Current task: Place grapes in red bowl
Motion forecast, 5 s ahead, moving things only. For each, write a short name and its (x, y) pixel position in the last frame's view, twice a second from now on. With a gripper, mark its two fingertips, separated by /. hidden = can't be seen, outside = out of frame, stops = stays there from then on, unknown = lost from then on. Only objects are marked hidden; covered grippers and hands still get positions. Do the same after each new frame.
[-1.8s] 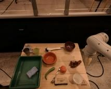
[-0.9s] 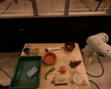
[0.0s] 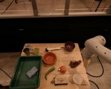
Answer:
robot's right gripper: (85, 67)/(81, 55) (84, 68)/(80, 56) (83, 70)/(78, 58) (81, 71)/(76, 59) (80, 71)/(75, 59) (79, 71)/(74, 60) (79, 71)/(74, 60) (78, 71)/(73, 60) (78, 71)/(73, 61) (78, 70)/(74, 61) (77, 69)/(74, 62)

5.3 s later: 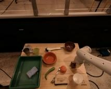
bunch of dark red grapes: (75, 65) (75, 65) (74, 63) (72, 61) (70, 60) (65, 58) (62, 58) (59, 58) (58, 58) (56, 58) (55, 58)
robot's right gripper: (77, 69)/(74, 63) (76, 65)/(75, 63) (75, 63)/(74, 61) (73, 61)/(72, 59) (70, 59)/(70, 58) (65, 58)/(65, 57) (62, 58)/(61, 57) (59, 58)/(58, 57) (58, 57)/(57, 57) (56, 57)/(55, 56) (54, 57)/(54, 56)

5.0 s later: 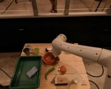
bunch of dark red grapes: (55, 58) (54, 57) (54, 57) (53, 56) (52, 56) (51, 55) (50, 54) (50, 54) (50, 54) (50, 54) (50, 55)
robot's right gripper: (54, 57)/(54, 56) (54, 57)/(53, 56) (52, 56)/(52, 55) (52, 55)/(51, 55) (51, 55)/(51, 54) (51, 54)/(50, 53) (50, 53)/(50, 53) (50, 53)/(50, 53) (51, 53)/(50, 53) (51, 54)/(50, 53) (51, 54)/(51, 53)

